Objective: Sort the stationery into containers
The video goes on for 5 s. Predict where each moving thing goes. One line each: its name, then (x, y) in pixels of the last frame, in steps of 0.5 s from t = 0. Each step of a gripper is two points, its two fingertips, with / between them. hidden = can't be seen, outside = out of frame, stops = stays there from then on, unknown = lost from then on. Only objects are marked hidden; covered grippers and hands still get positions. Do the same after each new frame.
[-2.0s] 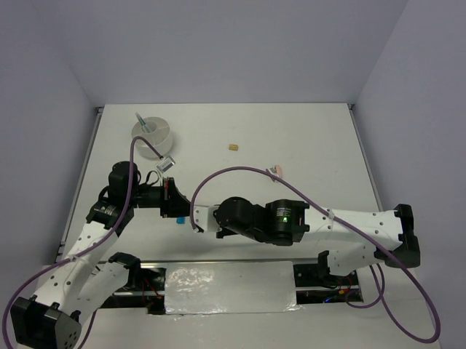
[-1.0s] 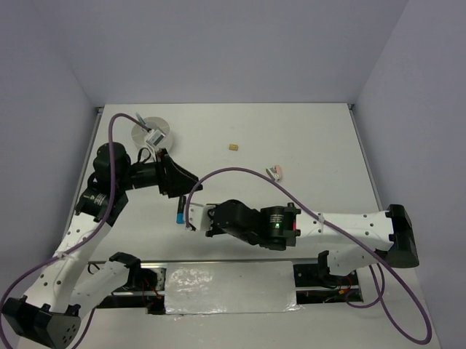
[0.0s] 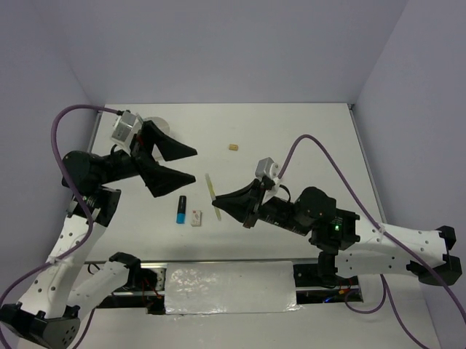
yellow pen: (213, 196) (218, 205) (215, 205) (213, 202) (213, 199) (213, 199) (213, 201) (213, 200) (207, 189) (201, 183) (203, 186)
robot's left gripper: (196, 152)/(195, 177) (207, 161)/(201, 184) (217, 167)/(210, 187) (224, 179)/(219, 194) (224, 187)/(224, 188) (225, 190)/(225, 191) (229, 171)/(224, 196) (222, 164)/(221, 182) (222, 174)/(222, 174) (215, 166)/(215, 166) (216, 167)/(216, 167)
robot's right gripper: (214, 198)/(214, 198) (218, 207)/(218, 207) (213, 207)/(213, 207) (213, 204)/(213, 204) (213, 200)/(213, 200) (202, 201)/(203, 201) (201, 203)/(202, 200) (202, 202)/(202, 199) (199, 193)/(200, 190) (191, 185)/(192, 183) (194, 187)/(195, 185)

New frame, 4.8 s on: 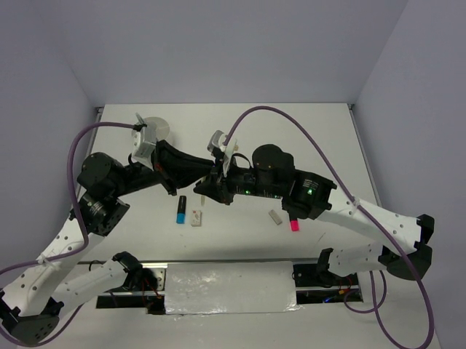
yellow pen: (204, 184) (201, 190) (209, 191) (209, 191) (205, 194) (195, 173) (177, 138) hidden hidden (146, 124) hidden
robot's left gripper: (216, 168)/(216, 168) (206, 166)/(207, 168) (196, 160)/(202, 175) (201, 167)/(203, 180) (211, 172)/(212, 180) (210, 165)/(211, 166) (156, 105)/(157, 104) (137, 90)/(138, 90) (133, 102)/(143, 99) (122, 71)/(146, 61) (171, 116)/(194, 113)
robot's right gripper: (194, 186)/(195, 184) (191, 193)/(192, 191) (199, 193)/(200, 190) (197, 193)/(198, 191) (195, 196)/(195, 193) (189, 205)/(201, 177) (252, 180)/(272, 166) (247, 191)/(267, 174) (241, 191)/(261, 173) (240, 170)/(264, 161) (259, 183)/(284, 185)

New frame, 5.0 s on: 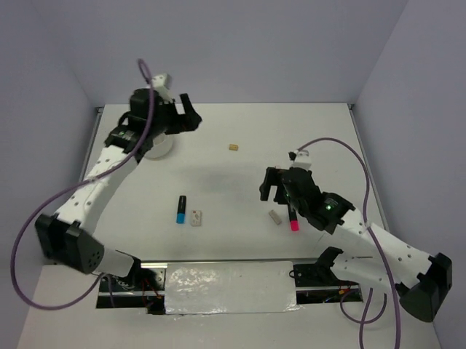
small tan eraser: (233, 147) (233, 147) (233, 147) hidden hidden hidden (127, 125) (131, 128) (134, 131) hidden hidden
robot's left gripper: (177, 120)/(200, 118) (225, 142)/(246, 143) (223, 140)/(242, 141) (227, 145)/(236, 146) (224, 140)/(231, 141) (124, 106)/(131, 101) (121, 127)/(126, 121) (127, 128)/(131, 121) (132, 131)/(136, 123) (131, 132)/(138, 119) (124, 121)/(133, 105)
robot's right gripper: (261, 187)/(286, 188) (272, 202)/(295, 204) (269, 208)/(291, 207) (267, 208)/(290, 206) (267, 207)/(289, 205) (265, 207)/(286, 205) (264, 207)/(285, 204) (262, 208)/(284, 205) (262, 208)/(283, 205) (261, 208)/(283, 204) (258, 213)/(280, 208)

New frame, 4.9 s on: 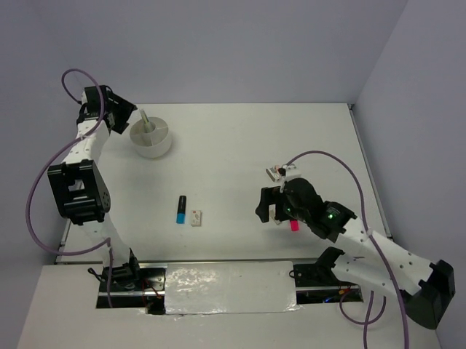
grey eraser: (275, 217) (275, 217) (262, 215) (243, 207) (237, 200) (231, 192) (222, 180) (211, 165) (183, 141) (150, 128) (124, 118)
robot's left gripper: (127, 123)/(135, 108) (114, 141)/(128, 122) (121, 148)/(140, 136) (188, 167)/(205, 167) (218, 178)/(232, 180) (222, 178)/(233, 179) (227, 179)/(232, 180) (228, 177)/(230, 178) (164, 120)/(166, 120) (120, 113)/(122, 113) (122, 111)/(124, 110)
robot's right gripper: (257, 210)/(279, 206) (268, 217)/(285, 215) (273, 218)/(277, 217) (239, 203)/(243, 202) (231, 195)/(235, 193) (228, 192)/(232, 190) (226, 190)/(231, 188) (223, 187)/(232, 183) (251, 182)/(275, 177) (260, 202)/(282, 192) (248, 205)/(268, 192)

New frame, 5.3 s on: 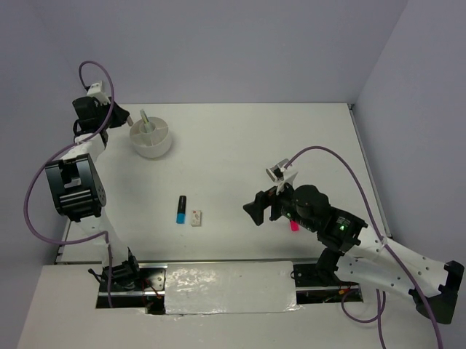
pink mini stapler: (275, 173) (275, 173) (275, 173) (275, 173) (275, 173) (275, 173) (275, 173) (275, 173) (276, 173) (256, 176) (207, 184)
robot's left gripper: (125, 112)/(127, 112) (130, 115)/(136, 113) (115, 117)/(133, 112) (77, 124)/(98, 106) (130, 188)/(151, 179) (123, 185)/(146, 176) (128, 184)/(151, 176) (133, 184)/(155, 177) (135, 185)/(157, 178) (147, 184)/(167, 177) (178, 176)/(190, 173)
robot's right gripper: (244, 205)/(264, 192) (245, 205)/(265, 192) (242, 203)/(262, 191) (218, 200)/(241, 195) (209, 201)/(233, 196) (187, 217)/(209, 211) (249, 172)/(272, 168) (272, 178)/(292, 175) (274, 178)/(284, 176) (255, 182)/(262, 179) (202, 197)/(209, 190)

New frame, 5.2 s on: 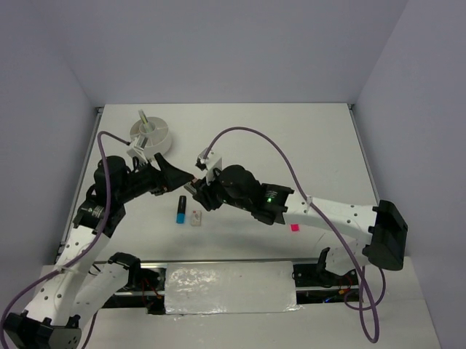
pink mini stapler: (192, 186) (195, 174) hidden hidden hidden hidden hidden hidden hidden hidden hidden
robot's left gripper: (182, 178)/(193, 175) (193, 179)/(198, 178) (176, 137)/(184, 133) (170, 104)/(177, 101) (151, 105)/(158, 102) (153, 116)/(160, 113) (153, 119)/(160, 116) (150, 117)/(164, 110) (145, 110)/(169, 98) (129, 184)/(155, 177) (126, 186)/(152, 182)
robot's right gripper: (194, 195)/(201, 187) (194, 189)/(202, 182) (234, 176)/(258, 170) (245, 195)/(267, 188) (236, 202)/(258, 193) (235, 203)/(256, 193) (234, 204)/(255, 194) (234, 204)/(255, 194) (205, 201)/(229, 195) (185, 214)/(203, 210) (194, 220)/(205, 218)

